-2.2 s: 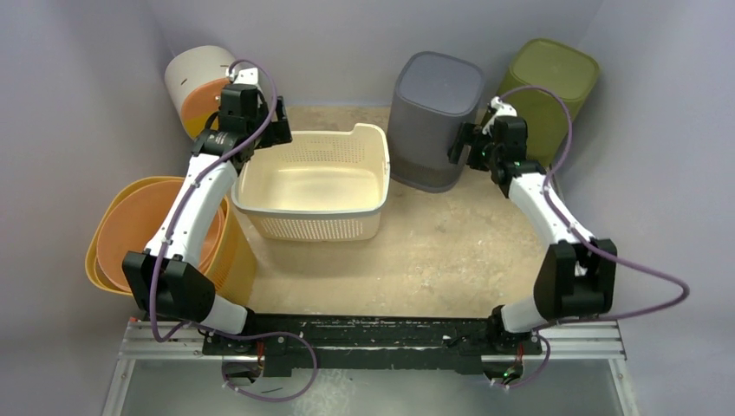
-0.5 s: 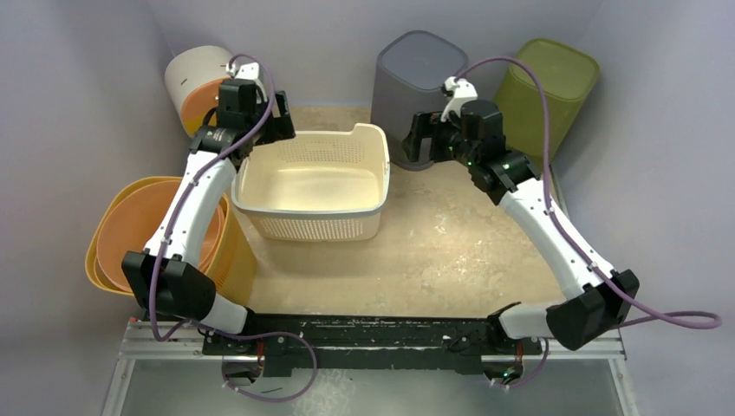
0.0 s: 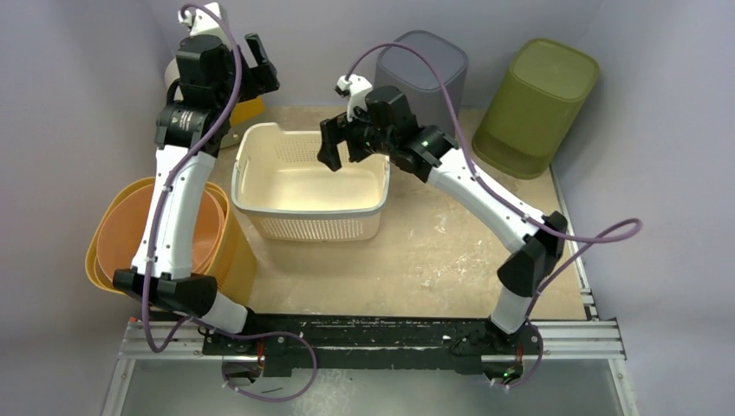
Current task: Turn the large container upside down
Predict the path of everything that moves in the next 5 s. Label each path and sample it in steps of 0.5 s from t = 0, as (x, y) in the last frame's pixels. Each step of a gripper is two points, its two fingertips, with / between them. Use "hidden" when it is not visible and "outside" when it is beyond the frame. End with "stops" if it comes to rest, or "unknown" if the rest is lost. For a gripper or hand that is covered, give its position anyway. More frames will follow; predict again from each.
large cream basket: (311, 184) (311, 184) (311, 184) (311, 184) (311, 184) (311, 184) (315, 191) (318, 201) (326, 200) (360, 194) (363, 193)
robot's left gripper: (237, 78)/(274, 68) (162, 56)/(204, 36) (179, 73)/(220, 56) (193, 93)/(234, 80) (199, 108)/(239, 96) (210, 110)/(248, 99) (207, 115)/(245, 103) (203, 118)/(241, 106) (202, 124)/(240, 111) (207, 124)/(244, 112) (209, 124)/(246, 111)
robot's right gripper: (320, 155)/(350, 138) (295, 134)/(324, 120) (272, 159)/(299, 150) (284, 169)/(311, 161) (329, 141)/(360, 130) (367, 150)/(401, 140) (371, 162)/(396, 155) (381, 165)/(384, 164) (394, 168)/(396, 168) (422, 164)/(442, 162) (376, 128)/(404, 123)

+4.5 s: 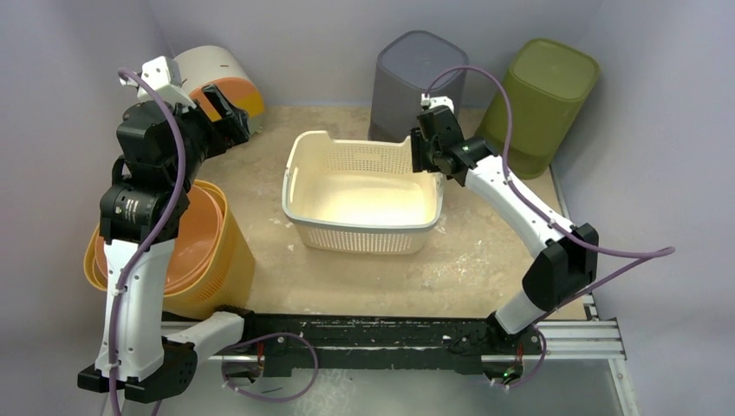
large cream basket: (363, 193) (363, 193) (363, 193) (363, 193) (364, 193) (373, 195) (371, 193) (321, 187) (305, 174) (308, 161) (312, 150)
robot's left gripper: (207, 125)/(245, 112) (209, 123)/(246, 111) (207, 121)/(245, 109) (203, 125)/(241, 113) (205, 130)/(243, 120) (203, 137)/(241, 126) (191, 139)/(230, 127) (182, 133)/(221, 120) (175, 127)/(215, 112) (174, 105)/(214, 89) (180, 108)/(218, 93)
robot's right gripper: (420, 162)/(444, 159) (363, 128)/(390, 123) (291, 164)/(317, 159) (275, 168)/(298, 165) (278, 177)/(294, 175) (284, 182)/(298, 180) (281, 191)/(291, 187) (287, 166)/(290, 166) (301, 137)/(302, 139) (320, 112)/(319, 113) (366, 137)/(364, 138)

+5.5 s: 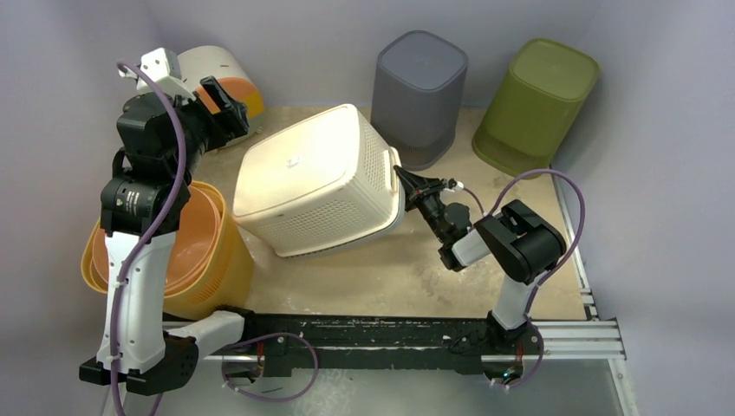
large cream basket: (319, 183) (340, 201) (351, 209) (352, 213) (353, 215) (353, 215) (352, 215) (336, 195) (306, 157) (298, 142) (291, 138)
robot's left gripper: (208, 117)/(243, 105) (213, 121)/(248, 110) (218, 128)/(252, 116) (219, 127)/(253, 116) (220, 126)/(256, 115) (228, 126)/(265, 115) (237, 128)/(273, 117) (232, 122)/(268, 111) (224, 122)/(262, 111) (226, 125)/(263, 115) (229, 125)/(267, 115)
robot's right gripper: (390, 171)/(388, 174) (405, 189)/(403, 194) (413, 181)/(414, 186) (414, 184)/(422, 191) (445, 165)/(475, 174) (431, 217)/(466, 219) (410, 257)/(443, 253) (358, 225)/(390, 218) (317, 188)/(346, 177) (340, 159)/(366, 148) (330, 155)/(355, 141)

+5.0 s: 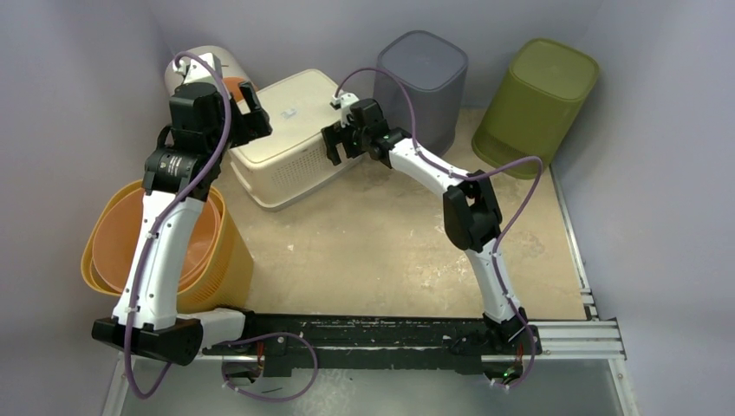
orange bucket: (157, 241) (157, 241) (157, 241) (158, 241) (160, 240) (157, 235) (122, 221) (107, 161) (144, 84) (307, 90) (407, 138)
yellow bin: (171, 249) (171, 249) (171, 249) (171, 249) (172, 248) (173, 246) (169, 244) (162, 235) stops
robot's left gripper: (229, 125)/(266, 115) (227, 111)/(264, 99) (188, 165)/(218, 147) (189, 214)/(211, 198) (202, 209)/(219, 197) (211, 201)/(213, 200) (166, 165)/(168, 163) (95, 121)/(97, 119) (122, 44)/(124, 42) (287, 53)/(288, 52) (392, 102)/(393, 101)
robot's right gripper: (330, 155)/(355, 141) (343, 160)/(371, 144) (342, 179)/(370, 158) (349, 188)/(377, 168) (351, 190)/(379, 170) (354, 192)/(382, 172) (359, 184)/(389, 166) (382, 127)/(418, 115) (421, 80)/(464, 78) (449, 34)/(495, 38) (455, 40)/(501, 44)

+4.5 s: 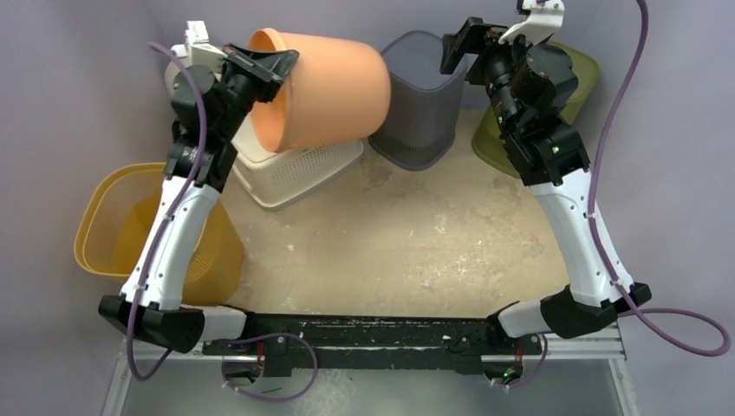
orange bucket: (320, 91) (415, 142) (457, 181) (497, 191) (486, 193) (455, 194) (446, 217) (446, 218) (464, 216) (511, 204) (525, 204)
robot's left gripper: (296, 53)/(297, 52) (395, 108)/(396, 108) (418, 148)/(418, 147) (445, 163)/(444, 162) (425, 182)/(425, 181) (400, 199)/(398, 193) (392, 218)/(400, 209) (359, 226)/(373, 225) (399, 233)/(415, 233) (462, 206)/(476, 204) (450, 224)/(464, 225)
robot's right gripper: (447, 35)/(494, 38) (457, 40)/(502, 44) (460, 46)/(504, 49) (465, 48)/(510, 50) (465, 57)/(509, 58) (458, 65)/(500, 66) (456, 69)/(498, 69) (455, 74)/(496, 75) (461, 71)/(502, 73) (476, 67)/(518, 72) (477, 68)/(518, 73)

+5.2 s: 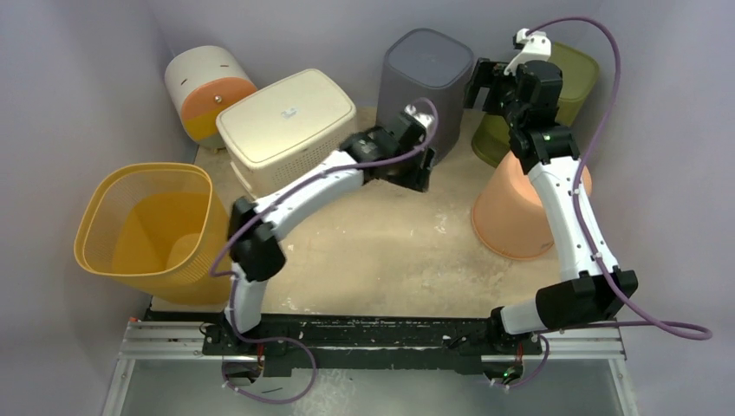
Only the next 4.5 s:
yellow bin: (162, 234) (162, 234) (162, 234) (162, 234) (170, 240) (209, 231) (239, 223) (245, 224) (243, 220) (271, 208)
robot's left gripper: (404, 179)/(427, 187) (242, 143)/(281, 140) (206, 187)/(243, 177) (198, 203)/(230, 193) (210, 202)/(224, 198) (215, 165)/(228, 160) (276, 155)/(277, 154) (286, 170)/(301, 164) (297, 177)/(300, 176) (322, 171)/(324, 170)
robot's right gripper: (467, 86)/(506, 89) (455, 104)/(491, 106) (453, 110)/(488, 110) (453, 113)/(488, 113) (454, 115)/(490, 115) (454, 115)/(490, 115) (456, 117)/(492, 118) (458, 118)/(495, 120) (461, 122)/(498, 123) (465, 124)/(502, 126)

